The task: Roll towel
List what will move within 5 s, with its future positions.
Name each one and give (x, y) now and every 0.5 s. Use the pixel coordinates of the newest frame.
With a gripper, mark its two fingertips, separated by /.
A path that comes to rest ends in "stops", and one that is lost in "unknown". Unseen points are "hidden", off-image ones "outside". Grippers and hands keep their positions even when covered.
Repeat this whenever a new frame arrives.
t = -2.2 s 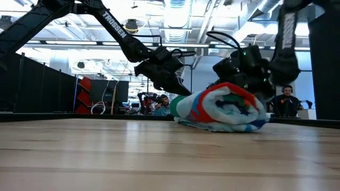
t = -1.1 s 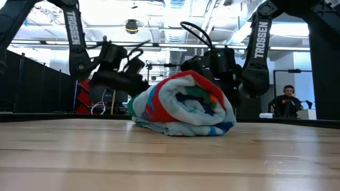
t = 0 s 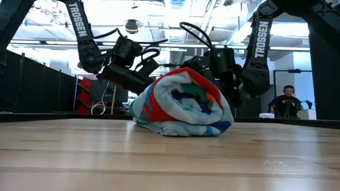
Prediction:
left gripper: (167, 103)/(169, 102) (132, 103)/(135, 102) (109, 118)/(112, 117) (134, 125)/(136, 123) (135, 113)/(137, 111) (130, 97)/(132, 96) (128, 116)/(131, 115) (143, 121)/(146, 120) (143, 122)/(145, 121) (143, 123)/(145, 122) (140, 113)/(142, 111)
right gripper: (175, 104)/(173, 100) (175, 104)/(173, 100) (175, 104)/(173, 100) (175, 104)/(173, 100) (175, 104)/(173, 100) (175, 104)/(173, 100) (175, 104)/(173, 100) (171, 101)/(169, 98) (152, 86)/(151, 84) (142, 81)/(140, 79) (156, 101)/(154, 99)

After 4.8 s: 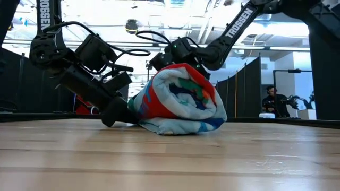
colorful patterned towel: (178, 101) (178, 101) (176, 101) (180, 101) (181, 101) (181, 100) (181, 100) (177, 100) (174, 100) (180, 100) (186, 100)
left gripper: (142, 124)/(144, 122) (137, 97)/(139, 95) (142, 102)/(144, 100) (137, 100)/(139, 99) (135, 100)/(137, 99) (135, 102)/(137, 101) (134, 98)/(136, 97) (136, 97)/(138, 96) (141, 100)/(143, 98) (140, 80)/(142, 78) (142, 67)/(144, 64)
right gripper: (156, 100)/(154, 98) (156, 102)/(154, 99) (156, 102)/(154, 100) (154, 99)/(152, 97) (154, 99)/(151, 96) (154, 98)/(151, 96) (154, 98)/(151, 96) (154, 98)/(151, 96) (152, 92)/(149, 90) (147, 75)/(145, 72) (145, 62)/(142, 60)

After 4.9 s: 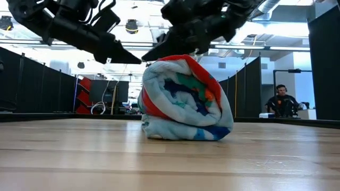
colorful patterned towel: (185, 100) (189, 102) (193, 104) (197, 106) (195, 113) (199, 115) (198, 112) (195, 109) stops
left gripper: (140, 64)/(142, 62) (150, 78)/(152, 76) (160, 92)/(162, 91) (170, 107)/(172, 105) (169, 107)/(171, 105) (169, 107)/(171, 106) (155, 85)/(157, 83) (137, 58)/(140, 56) (114, 47)/(117, 44) (94, 56)/(96, 53) (87, 58)/(90, 54)
right gripper: (144, 61)/(141, 58) (149, 68)/(146, 65) (154, 74)/(151, 72) (158, 81)/(155, 79) (157, 104)/(154, 101) (145, 111)/(142, 108) (176, 93)/(172, 89) (217, 70)/(214, 66) (249, 58)/(246, 54) (265, 54)/(262, 51) (273, 53)/(270, 50)

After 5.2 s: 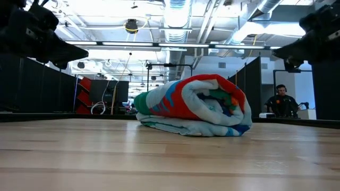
left gripper: (87, 56)/(89, 53) (83, 58)/(90, 50) (79, 59)/(91, 48) (81, 62)/(91, 53) (83, 65)/(91, 58) stops

